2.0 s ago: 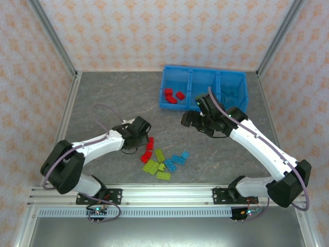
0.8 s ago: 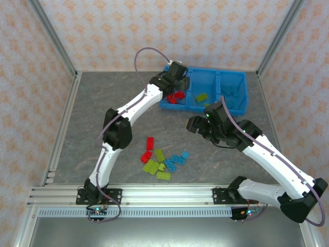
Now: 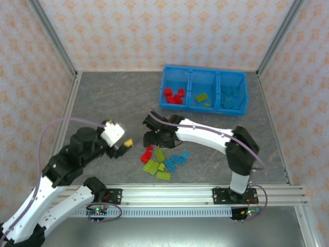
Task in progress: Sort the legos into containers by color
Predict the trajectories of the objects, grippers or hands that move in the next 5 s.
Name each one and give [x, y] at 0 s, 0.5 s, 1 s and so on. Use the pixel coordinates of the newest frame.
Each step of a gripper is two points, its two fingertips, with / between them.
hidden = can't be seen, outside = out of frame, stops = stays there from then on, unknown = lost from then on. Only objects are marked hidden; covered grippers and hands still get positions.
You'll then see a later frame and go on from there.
long red brick: [150, 143] hidden [150, 139] [151, 139] [152, 140] hidden [175, 90] stops
long green brick: [159, 155] [159, 155] [159, 155] [159, 155] [159, 155] [159, 155] [159, 155] [159, 155] [159, 155] [166, 144] [184, 116]
robot's left gripper: [118, 124]/[131, 139] [123, 147]/[128, 166] [127, 148]/[132, 167] [128, 147]/[133, 166] [131, 143]/[138, 164] [125, 126]/[142, 136] [124, 130]/[142, 130] [133, 131]/[151, 137] [131, 140]/[142, 157] [130, 141]/[140, 159] [141, 133]/[152, 151]
robot's right gripper: [149, 143]/[165, 144] [146, 147]/[160, 146] [147, 144]/[156, 142] [144, 141]/[154, 136] [154, 136]/[157, 135] [179, 81]/[183, 82] [175, 78]/[184, 81] [179, 124]/[190, 125] [157, 157]/[171, 152] [159, 155]/[164, 154] [182, 116]/[187, 115]

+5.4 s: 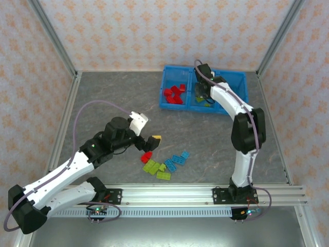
robot's left gripper: [146, 123]/[160, 136] [144, 125]/[159, 136] [150, 129]/[161, 145] [150, 130]/[161, 147] [153, 136]/[162, 154] [161, 138]/[169, 155] [156, 127]/[170, 140] [137, 137]/[154, 132] [135, 156]/[148, 148] [135, 160]/[143, 154] [140, 159]/[148, 154]
robot's right gripper: [200, 92]/[207, 93] [204, 98]/[214, 101] [185, 146]/[196, 151] [181, 154]/[191, 159] [186, 148]/[190, 150] [229, 114]/[232, 118] [230, 92]/[236, 98] [225, 95]/[235, 105] [195, 118]/[210, 125] [193, 122]/[208, 128] [193, 125]/[207, 131]

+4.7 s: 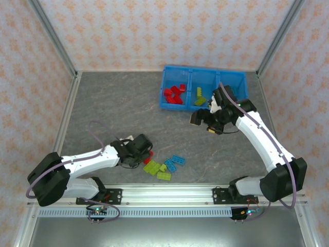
small red brick: [147, 160] [145, 161] hidden hidden hidden [180, 96] stops
robot's left gripper: [138, 159]/[146, 154] [139, 161]/[147, 157] [142, 162]/[146, 160] [144, 145]/[148, 143] [171, 89]/[175, 88] [173, 85]/[179, 84] [149, 86]/[156, 87] [126, 128]/[136, 136] [132, 148]/[135, 167] [139, 146]/[141, 167] [147, 141]/[150, 163]
robot's right gripper: [193, 123]/[207, 129] [193, 125]/[207, 132] [192, 128]/[205, 134] [177, 141]/[189, 146] [190, 122]/[204, 128] [197, 124]/[211, 131] [188, 140]/[204, 143] [174, 156]/[191, 162] [170, 157]/[184, 162] [181, 143]/[190, 147] [172, 140]/[187, 142]

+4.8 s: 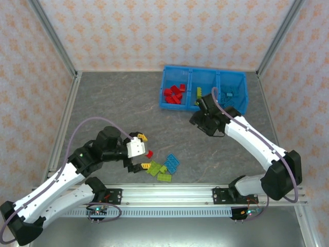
long blue brick: [173, 160] [173, 160] [174, 160] [186, 147] [212, 114] [228, 95] [227, 95] stops
robot's left gripper: [147, 141]/[150, 163] [147, 142]/[150, 164] [145, 143]/[148, 165] [147, 143]/[150, 165] [155, 139]/[160, 160] [141, 130]/[154, 146] [128, 140]/[145, 139] [140, 151]/[155, 151] [147, 152]/[152, 153] [163, 109]/[169, 109] [176, 88]/[180, 89]
robot's right gripper: [194, 122]/[204, 128] [164, 157]/[181, 155] [168, 157]/[178, 156] [177, 152]/[182, 151] [223, 98]/[228, 101] [228, 84]/[236, 88] [214, 98]/[226, 104] [180, 130]/[194, 133] [182, 132]/[196, 136] [188, 127]/[202, 131] [200, 129]/[214, 135]

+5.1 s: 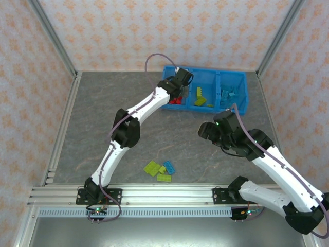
long green brick: [150, 166] [150, 166] hidden hidden hidden [152, 161] [163, 132] [170, 115] [170, 115] hidden hidden
robot's left gripper: [178, 87]/[183, 88] [172, 86]/[181, 87] [128, 105]/[138, 111] [111, 139]/[120, 158] [110, 148]/[116, 170] [112, 148]/[118, 171] [125, 142]/[134, 163] [120, 133]/[136, 147] [121, 131]/[139, 141] [126, 133]/[141, 146] [127, 134]/[141, 148]
robot's right gripper: [202, 130]/[216, 137] [201, 130]/[214, 136] [162, 149]/[177, 146] [147, 171]/[162, 162] [145, 170]/[156, 162] [149, 165]/[158, 159] [179, 115]/[189, 115] [195, 98]/[205, 101] [166, 114]/[179, 119] [162, 110]/[175, 116] [168, 117]/[176, 120]

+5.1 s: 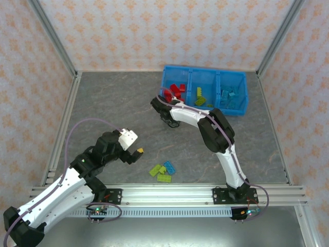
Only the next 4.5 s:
long blue brick: [169, 167] [169, 167] [169, 167] [169, 167] [169, 167] hidden hidden hidden hidden [229, 99]
robot's left gripper: [127, 134]/[141, 148] [127, 133]/[141, 148] [132, 130]/[147, 143] [124, 131]/[142, 138] [135, 135]/[148, 149] [137, 144]/[144, 163] [137, 148]/[142, 169] [137, 148]/[143, 168] [138, 129]/[152, 141] [141, 128]/[158, 129]
robot's right gripper: [169, 118]/[176, 120] [176, 127]/[181, 128] [197, 93]/[203, 95] [199, 87]/[210, 91] [180, 124]/[193, 126] [167, 168]/[178, 165] [169, 171]/[178, 168] [173, 164]/[178, 162] [218, 116]/[222, 118] [226, 93]/[234, 96]

